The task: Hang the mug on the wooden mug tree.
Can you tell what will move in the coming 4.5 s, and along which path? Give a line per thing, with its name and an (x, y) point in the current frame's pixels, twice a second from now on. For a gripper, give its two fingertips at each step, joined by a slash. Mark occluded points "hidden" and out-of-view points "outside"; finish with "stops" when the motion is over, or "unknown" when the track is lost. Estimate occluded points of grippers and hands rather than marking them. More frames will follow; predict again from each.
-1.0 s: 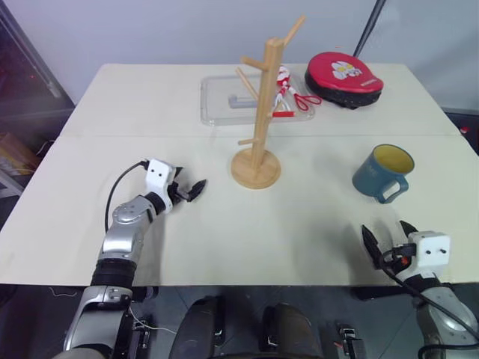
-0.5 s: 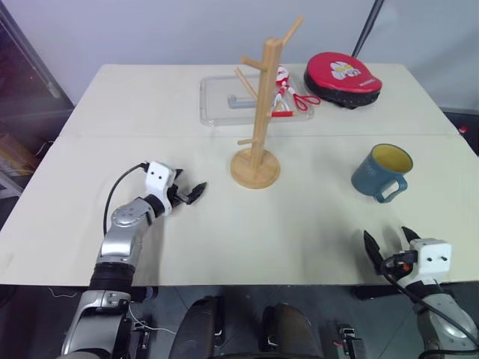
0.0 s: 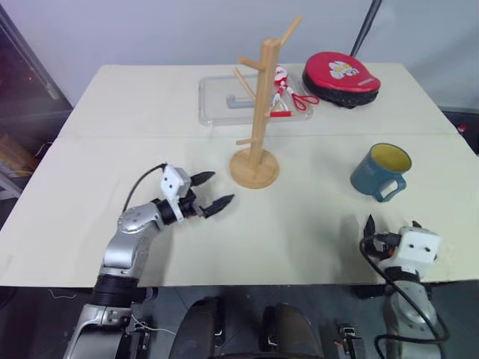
blue mug with yellow interior: (382, 173) (382, 173) (382, 173) (367, 170) (352, 167) (297, 155) (278, 137) (272, 133) (263, 143) (273, 144)
left gripper: (216, 173)/(234, 194) (249, 183)/(264, 215) (249, 183)/(265, 215) (243, 179)/(259, 209) (236, 174)/(253, 204) (210, 155)/(228, 183) (194, 135)/(215, 161) (192, 130)/(213, 157) (192, 130)/(213, 157) (155, 138)/(183, 151)
right gripper: (370, 214)/(413, 221) (377, 192)/(418, 202) (383, 188)/(405, 193) (378, 177)/(393, 180) (373, 165)/(382, 167) (322, 137)/(327, 134) (300, 116)/(306, 112) (293, 112)/(298, 106) (281, 127)/(298, 99) (335, 139)/(360, 127)

